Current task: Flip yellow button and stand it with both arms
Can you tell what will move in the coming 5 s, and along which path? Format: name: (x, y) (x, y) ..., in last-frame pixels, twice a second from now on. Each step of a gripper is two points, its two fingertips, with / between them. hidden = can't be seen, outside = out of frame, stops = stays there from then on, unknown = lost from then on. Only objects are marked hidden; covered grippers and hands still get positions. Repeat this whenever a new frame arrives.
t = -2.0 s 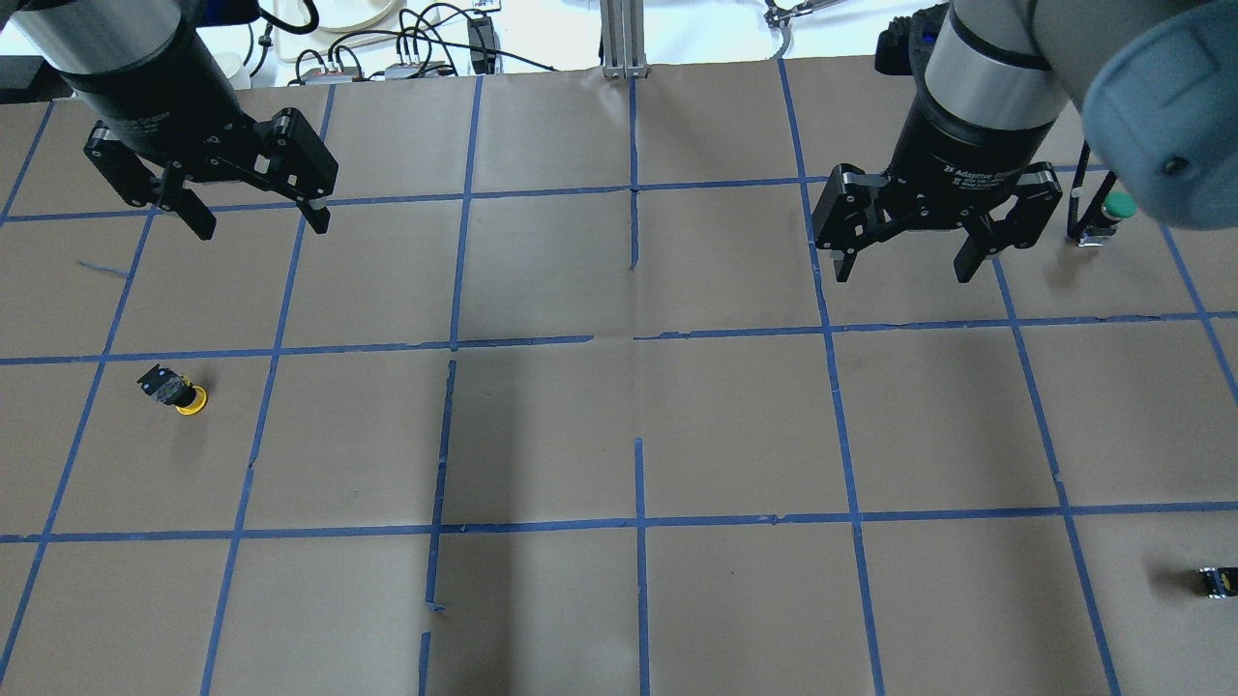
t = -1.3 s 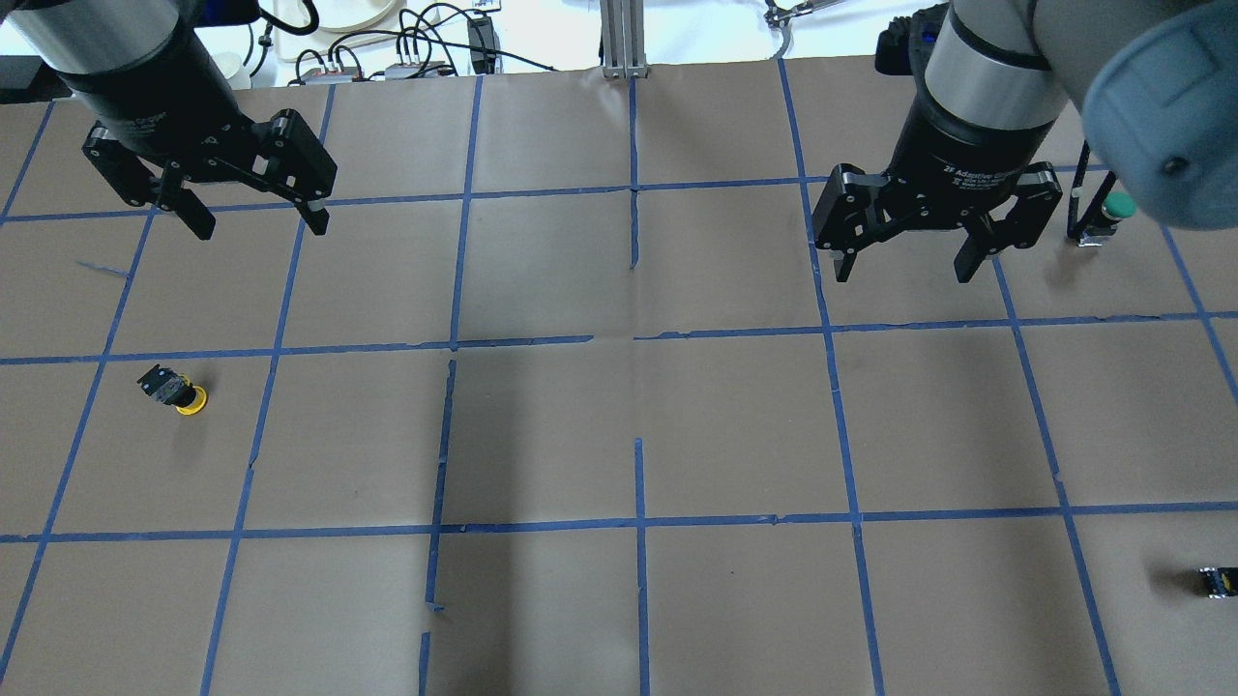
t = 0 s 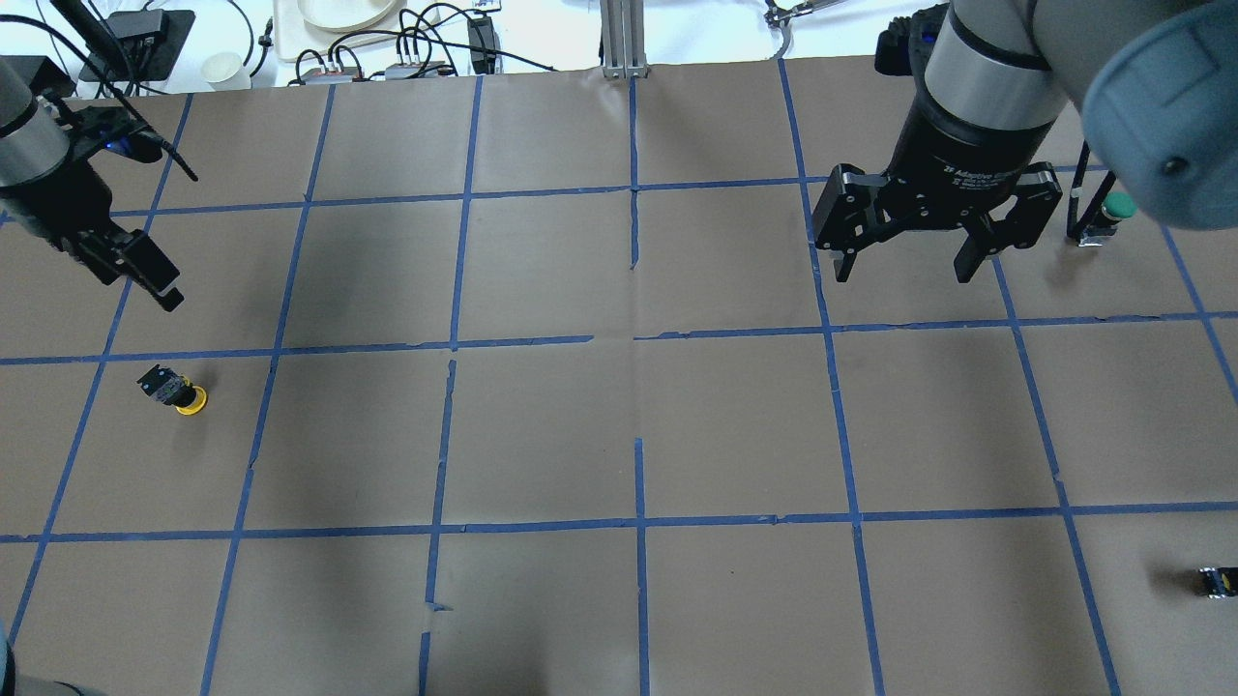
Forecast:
yellow push button with black body: (174, 391) (174, 391) (174, 391) (174, 391) (174, 391) (174, 391) (175, 390) (211, 372) (332, 319) (495, 261) (597, 223)
robot's left gripper: (112, 281)/(171, 305) (100, 316)/(152, 349) (139, 344)/(181, 382) (149, 348)/(189, 387) (140, 355)/(176, 394) (145, 361)/(180, 399) (156, 374)/(172, 391) (175, 366)/(189, 380) (319, 299)/(335, 312) (477, 253)/(495, 260) (568, 211)/(583, 204)
robot's right gripper: (844, 273)/(955, 275) (844, 273)/(955, 275) (844, 274)/(955, 275) (844, 272)/(955, 273) (846, 270)/(957, 271) (846, 270)/(957, 272) (847, 270)/(958, 272) (847, 270)/(958, 272) (862, 262)/(973, 261) (960, 235)/(1076, 222) (1040, 216)/(1154, 209)

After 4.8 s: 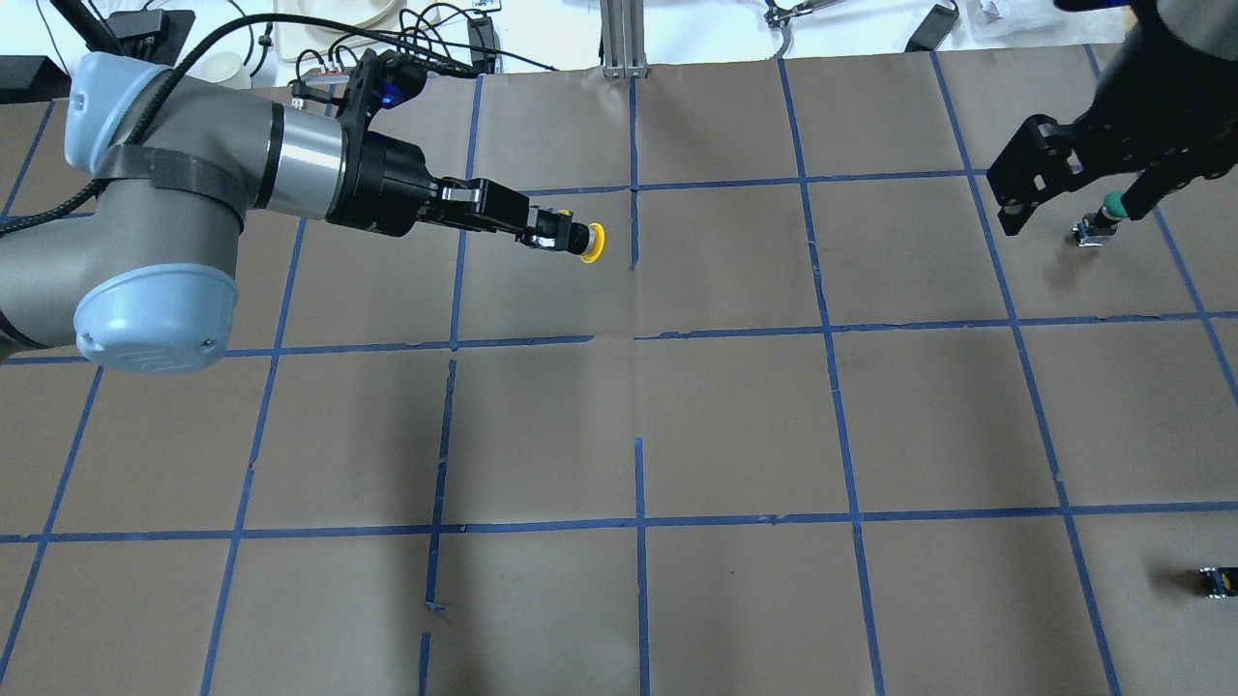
yellow push button with black body: (567, 236) (646, 201) (722, 204) (759, 202) (768, 198) (770, 194) (770, 191) stops
robot's left gripper: (541, 229)/(558, 228) (615, 196)/(628, 178) (693, 212)/(705, 185) (734, 213)/(745, 184) (739, 207)/(749, 178) (739, 205)/(748, 175) (738, 200)/(748, 170) stops
robot's right gripper: (1009, 225)/(1124, 212) (1108, 200)/(1209, 223) outside (1206, 121)/(1190, 242) (1081, 58)/(1054, 189) (962, 94)/(950, 210) (897, 118)/(887, 233) (881, 117)/(868, 237) (825, 100)/(814, 216) (815, 106)/(805, 217) (806, 134)/(796, 237)

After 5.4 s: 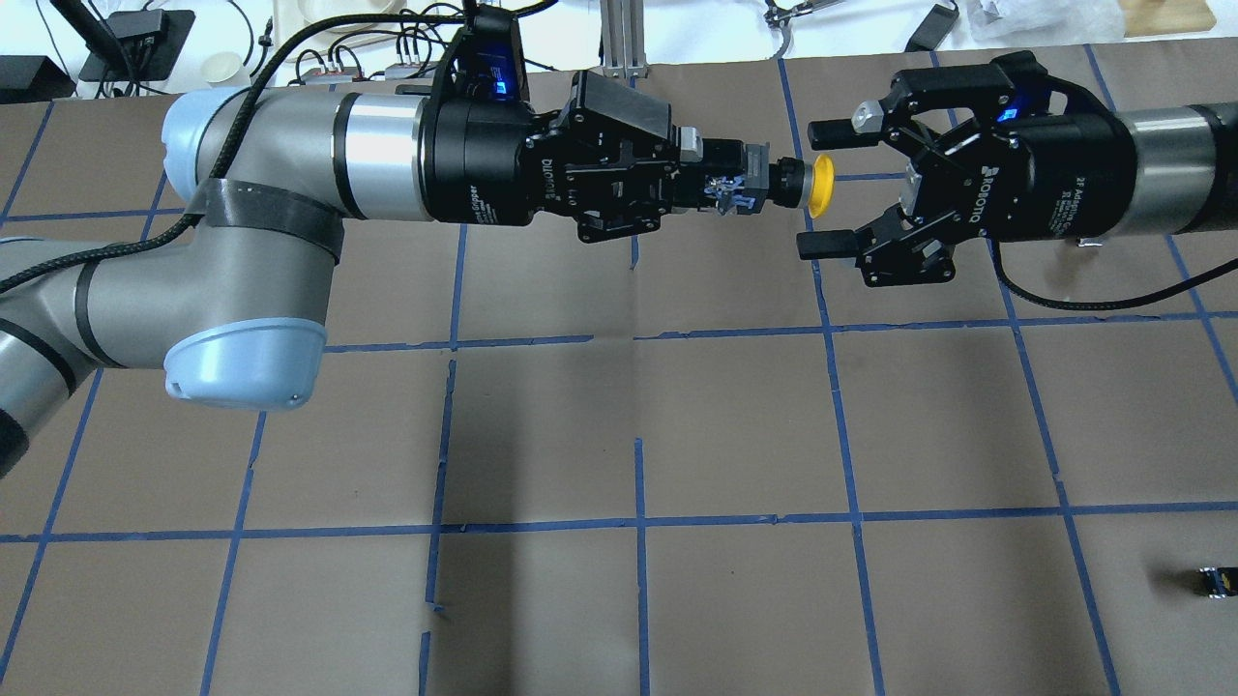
yellow push button with black body: (768, 182) (768, 182) (768, 185) (774, 195) (829, 261) (883, 328) (980, 376) (1063, 371) (1131, 363) (1160, 362) (1185, 362)
robot's left gripper: (737, 193)/(746, 162) (737, 193)/(746, 163) (737, 194)/(746, 165) (731, 207)/(744, 165) (703, 214)/(723, 131) (587, 182)/(598, 102) (529, 234)/(559, 171) (469, 266)/(518, 219) (397, 288)/(462, 253) (313, 267)/(396, 241) (272, 243)/(369, 229)
robot's right gripper: (805, 141)/(795, 242) (804, 140)/(795, 242) (794, 158)/(788, 226) (797, 176)/(793, 227) (803, 170)/(800, 223) (867, 295)/(878, 327) (988, 370)/(1019, 377) (1084, 385)/(1116, 371) (1161, 369)/(1177, 341) (1222, 369)/(1227, 337) (1211, 373)/(1214, 340)

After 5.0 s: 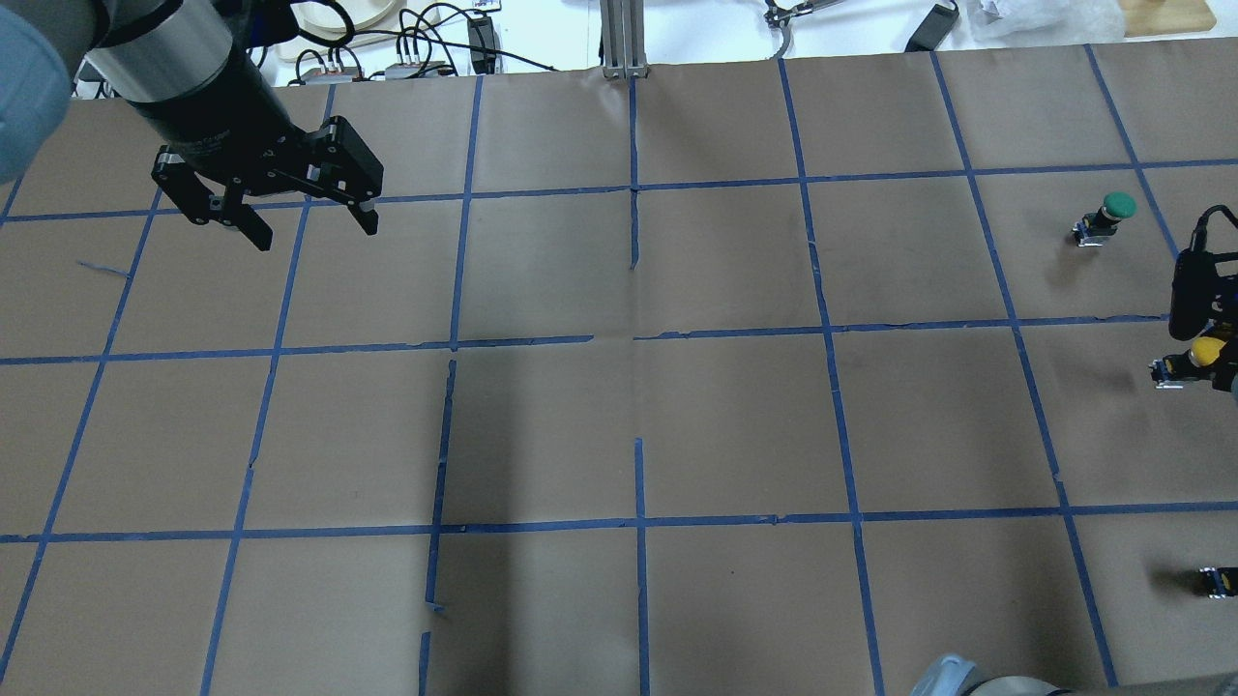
yellow push button with black body: (1186, 362) (1177, 365) (1172, 377) (1167, 391) stops
robot's left gripper: (273, 244)/(370, 229) (250, 226)/(351, 219) (242, 220)/(345, 214) stops
robot's right gripper: (1213, 373)/(1216, 341) (1202, 375)/(1205, 343) (1194, 383)/(1197, 352) (1189, 397)/(1191, 365) (1184, 427)/(1190, 370) (1200, 395)/(1213, 324) outside outside (1093, 140)/(1197, 122) (926, 168)/(1039, 159) (843, 184)/(953, 184)

